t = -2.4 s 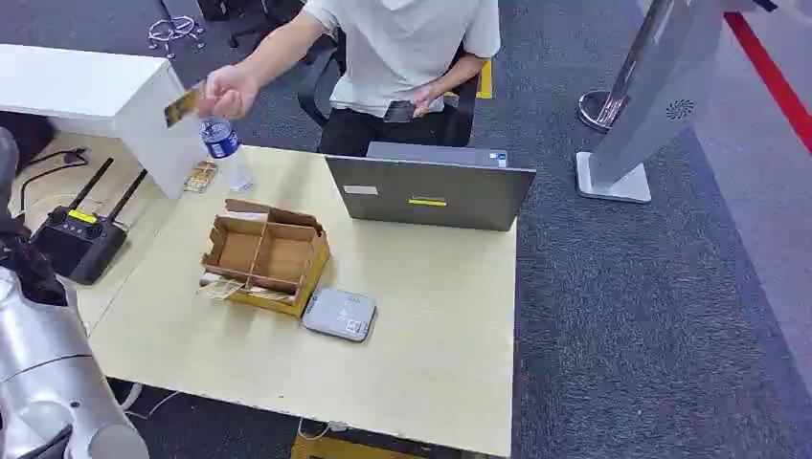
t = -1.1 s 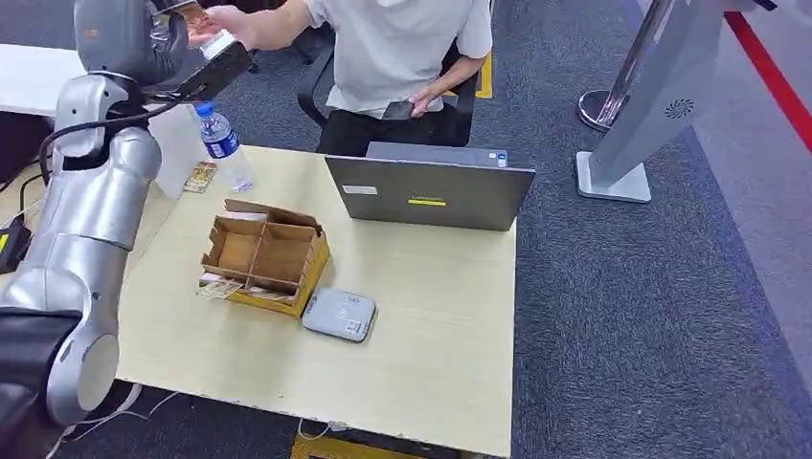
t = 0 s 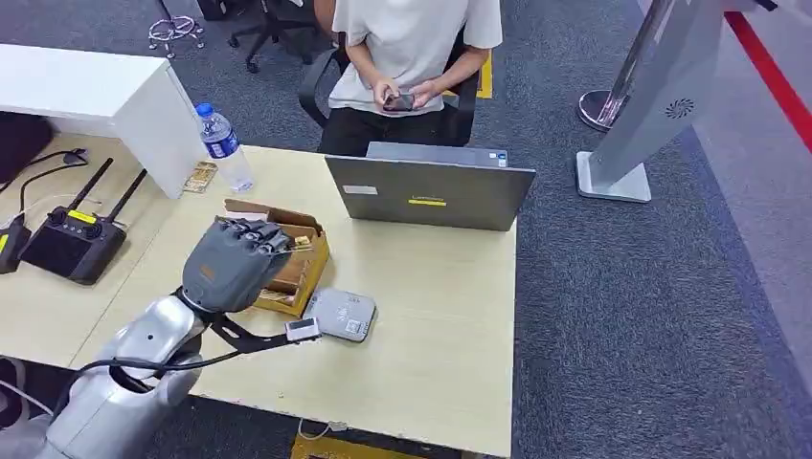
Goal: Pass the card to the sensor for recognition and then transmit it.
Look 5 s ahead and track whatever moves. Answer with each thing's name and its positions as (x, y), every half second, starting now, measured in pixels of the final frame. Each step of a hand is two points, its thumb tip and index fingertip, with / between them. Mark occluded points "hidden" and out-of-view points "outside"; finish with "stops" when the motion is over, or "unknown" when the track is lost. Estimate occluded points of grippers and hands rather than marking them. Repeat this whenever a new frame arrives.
gold card: (293, 246) (314, 262) (335, 278) (337, 285) (339, 293) (332, 279) (291, 180) (250, 80) (250, 68) (278, 114) (305, 161)
robot hand: (287, 252)/(292, 241) (310, 267)/(317, 254) (332, 282)/(341, 266) (333, 288)/(341, 274) (334, 295)/(341, 281) (327, 281)/(332, 267) (286, 184)/(288, 167) (245, 87)/(244, 68) (234, 61)/(230, 23) (244, 83)/(236, 16) (253, 105)/(242, 8)
human hand on the left: (396, 94)/(388, 103) (396, 94)/(388, 103) (397, 95)/(387, 104) (376, 104)/(372, 115) (355, 112)/(357, 126) (330, 114)/(336, 129) (292, 85)/(292, 103) (255, 57)/(248, 76) (253, 70)/(245, 87) (276, 111)/(268, 122) (299, 152)/(291, 157)

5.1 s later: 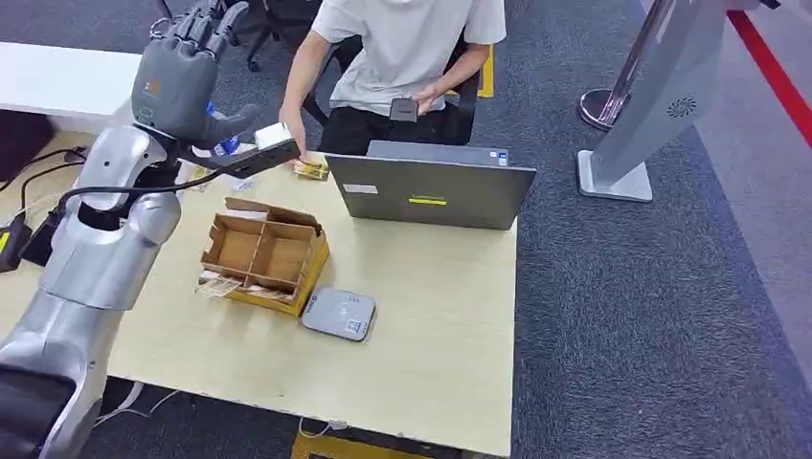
pale gold card: (269, 294) (269, 294) (269, 294) (269, 294) (269, 294) (269, 294) (278, 288) (275, 275) (194, 19) (258, 33) (296, 122)
robot hand: (255, 109)/(244, 6) (247, 222)/(265, 143) (244, 312)/(284, 251) (258, 308)/(291, 247) (260, 304)/(282, 264) (262, 300)/(274, 281) (273, 293)/(280, 277) (264, 279)/(272, 266) (166, 16)/(171, 3) (247, 38)/(251, 18) (255, 59)/(268, 9)
human hand on the left: (303, 160)/(296, 164) (355, 122)/(345, 130) (396, 91)/(384, 103) (391, 87)/(382, 103) (391, 89)/(382, 103) (392, 90)/(382, 103) (394, 92)/(382, 104) (391, 90)/(379, 104) (381, 100)/(377, 123) (256, 103)/(269, 112) (297, 134)/(293, 140)

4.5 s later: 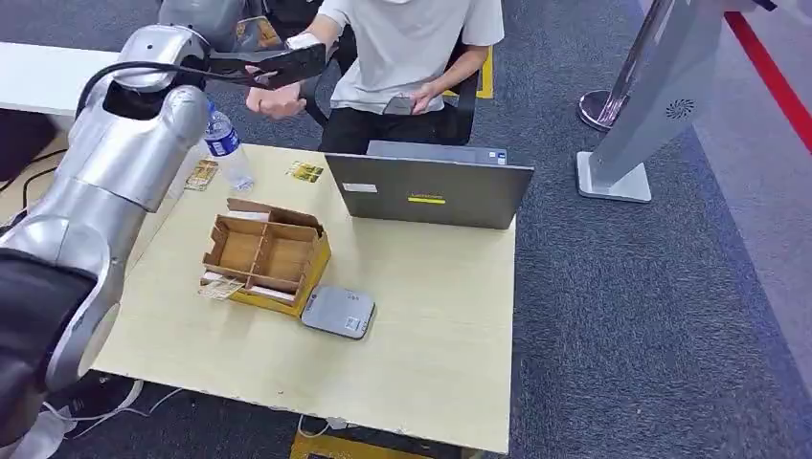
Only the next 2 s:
pale gold card: (258, 33) (296, 122) (317, 173) (284, 206) (261, 265)
robot hand: (247, 38)/(251, 18) (255, 59)/(268, 9) (208, 56)/(214, 2) (112, 74)/(66, 0) outside
human hand on the left: (256, 103)/(269, 112) (297, 134)/(293, 140) (318, 159)/(307, 163) (279, 197)/(274, 204) (246, 260)/(239, 264)

